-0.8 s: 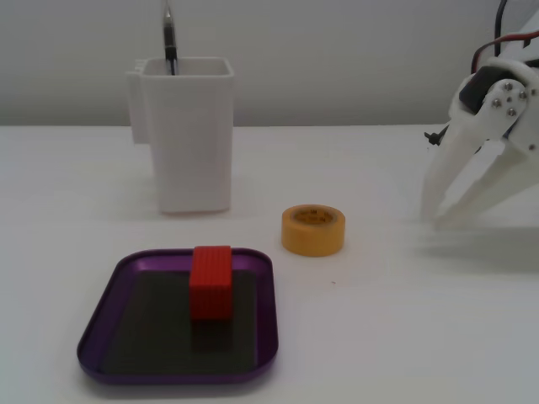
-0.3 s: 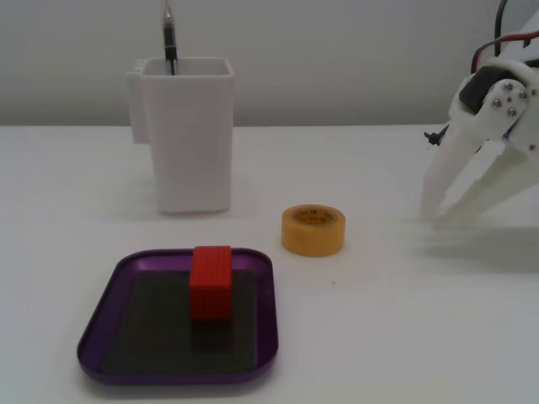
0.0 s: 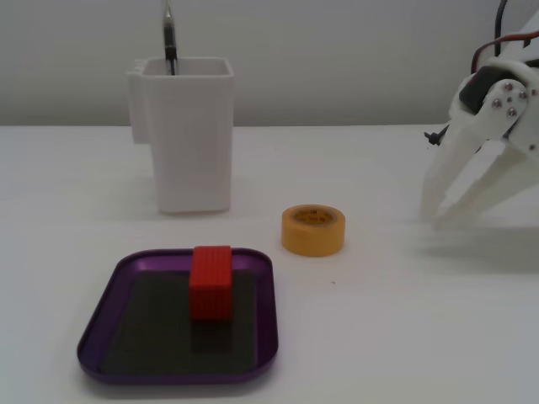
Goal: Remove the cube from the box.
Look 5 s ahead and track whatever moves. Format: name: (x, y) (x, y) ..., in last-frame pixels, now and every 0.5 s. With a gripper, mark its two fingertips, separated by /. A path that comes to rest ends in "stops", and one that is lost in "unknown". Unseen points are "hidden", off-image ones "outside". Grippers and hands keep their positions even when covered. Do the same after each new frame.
red cube: (211, 283) (211, 283) (211, 283) (211, 283) (211, 283) (211, 283) (212, 283) (218, 235) (226, 174) (267, 155) (359, 198)
white robot gripper: (426, 219)/(437, 227) (426, 219)/(437, 227) (426, 219)/(437, 227) (398, 128)/(409, 145) (265, 137)/(338, 167) (175, 251)/(274, 264) (158, 262)/(251, 276) (170, 218)/(252, 227) (186, 166)/(257, 168) (233, 150)/(293, 149) (327, 190)/(378, 188)

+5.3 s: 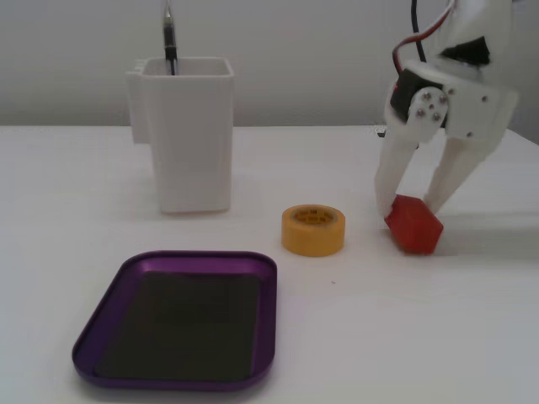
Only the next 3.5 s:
red cube: (414, 224) (398, 225) (438, 259) (403, 247) (392, 247) stops
white robot gripper: (384, 214)/(430, 211) (371, 213)/(415, 214) (402, 248)/(449, 242) (376, 230)/(423, 233) (362, 159)/(426, 195) (360, 108)/(416, 160) (383, 184)/(429, 218) (408, 201)/(429, 219)

